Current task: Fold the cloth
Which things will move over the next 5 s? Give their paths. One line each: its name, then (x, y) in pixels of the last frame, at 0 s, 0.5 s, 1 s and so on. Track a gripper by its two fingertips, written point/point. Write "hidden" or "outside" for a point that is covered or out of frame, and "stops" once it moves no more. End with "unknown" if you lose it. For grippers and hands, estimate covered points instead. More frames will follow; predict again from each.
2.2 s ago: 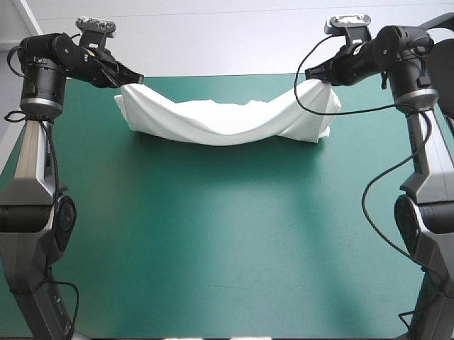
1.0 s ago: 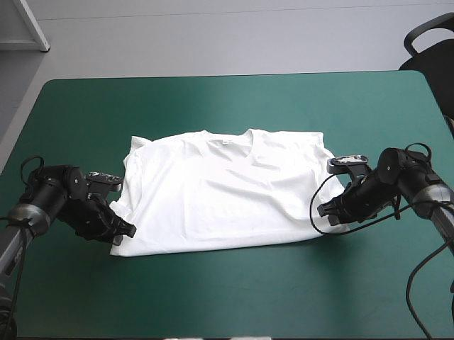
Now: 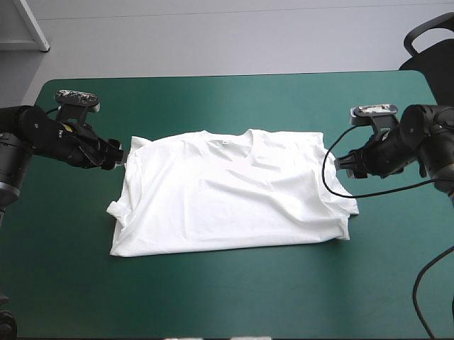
left gripper: (113, 155)/(124, 163) (114, 157)/(125, 165) (115, 158)/(125, 166) (115, 158)/(125, 166) (115, 158)/(125, 166) (115, 158)/(125, 166) (115, 158)/(125, 166) (115, 158)/(125, 166) (114, 161)/(126, 170) (109, 234)/(127, 244) (113, 245)/(123, 251)
right gripper: (350, 177)/(365, 170) (343, 209)/(356, 213) (346, 208)/(354, 211) (351, 204)/(355, 204) (351, 195)/(354, 194) (313, 193)/(316, 192) (293, 201)/(298, 200) (286, 201)/(302, 199) (313, 201)/(328, 193) (320, 217)/(336, 208) (318, 219)/(335, 214)

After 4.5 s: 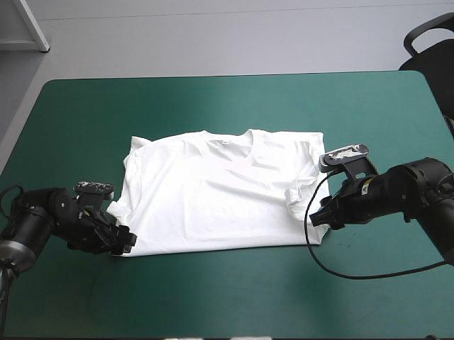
white T-shirt: (223, 192) (223, 192) (223, 192) (223, 192) (223, 192) (226, 196) (228, 193) (228, 183) (229, 174) (231, 166) (233, 158)
left gripper: (109, 242)/(128, 251) (113, 245)/(122, 251) (117, 247)/(120, 249) (118, 246)/(121, 248) (118, 246)/(121, 248) (118, 249)/(121, 251) (119, 237)/(122, 239) (121, 213)/(124, 214) (126, 187)/(132, 188) (134, 161)/(143, 162) (141, 135)/(154, 135)
right gripper: (321, 218)/(336, 210) (318, 219)/(334, 214) (313, 222)/(330, 219) (310, 234)/(325, 229) (314, 237)/(322, 234) (325, 240)/(328, 239) (326, 230)/(330, 228) (320, 205)/(323, 204) (313, 182)/(319, 180) (305, 159)/(317, 157) (297, 136)/(315, 133)

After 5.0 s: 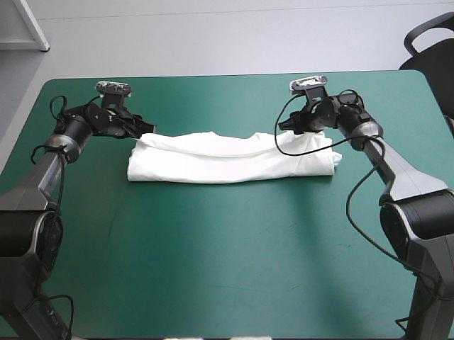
white T-shirt: (233, 157) (233, 157) (233, 157) (233, 157) (233, 157) (232, 156) (229, 155) (226, 154) (220, 153) (210, 149) (201, 147)
left gripper: (141, 134)/(155, 134) (161, 140)/(176, 142) (182, 146)/(197, 151) (208, 163)/(214, 165) (215, 166)/(219, 167) (215, 166)/(219, 167) (215, 166)/(219, 167) (215, 166)/(220, 167) (215, 164)/(219, 165) (212, 160)/(216, 161) (187, 162)/(191, 164)
right gripper: (297, 135)/(315, 132) (314, 148)/(328, 142) (331, 162)/(340, 152) (355, 157)/(359, 145) (335, 157)/(337, 145) (325, 149)/(327, 143) (313, 144)/(315, 139) (302, 139)/(303, 135) (285, 130)/(286, 126) (258, 113)/(260, 110) (230, 106)/(231, 103)

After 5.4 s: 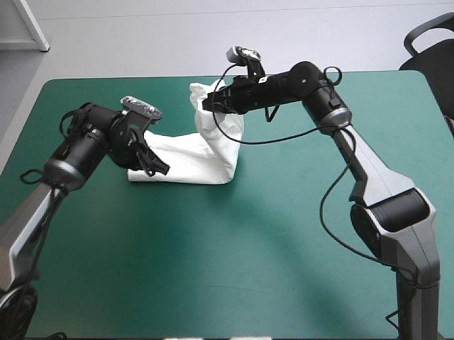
white T-shirt: (194, 146) (176, 156) (161, 165) (161, 165) (161, 165) (162, 165) (178, 160) (234, 140) (314, 119) (331, 116) (331, 116)
left gripper: (148, 169)/(152, 171) (126, 198)/(129, 199) (109, 221)/(112, 222) (113, 217)/(116, 218) (115, 215)/(117, 216) (115, 213)/(118, 215) (116, 212)/(118, 214) (116, 212)/(118, 213) (116, 212)/(118, 213) (114, 192)/(117, 194) (121, 157)/(125, 158)
right gripper: (204, 107)/(206, 103) (179, 124)/(186, 121) (164, 135)/(177, 133) (199, 140)/(214, 137) (210, 159)/(225, 154) (210, 165)/(220, 162) (228, 158)/(231, 156) (281, 133)/(285, 132) (362, 119)/(365, 119) (367, 105)/(380, 108) (340, 116)/(355, 112)

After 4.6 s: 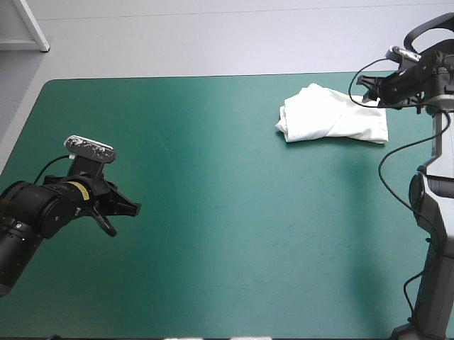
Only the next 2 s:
left gripper: (113, 186)/(116, 188) (122, 155)/(125, 156) (126, 168)/(130, 169) (133, 199)/(137, 200) (135, 203)/(138, 204)
right gripper: (364, 101)/(379, 106) (337, 136)/(352, 133) (333, 201)/(343, 199) (337, 223)/(341, 222) (336, 224)/(340, 222)

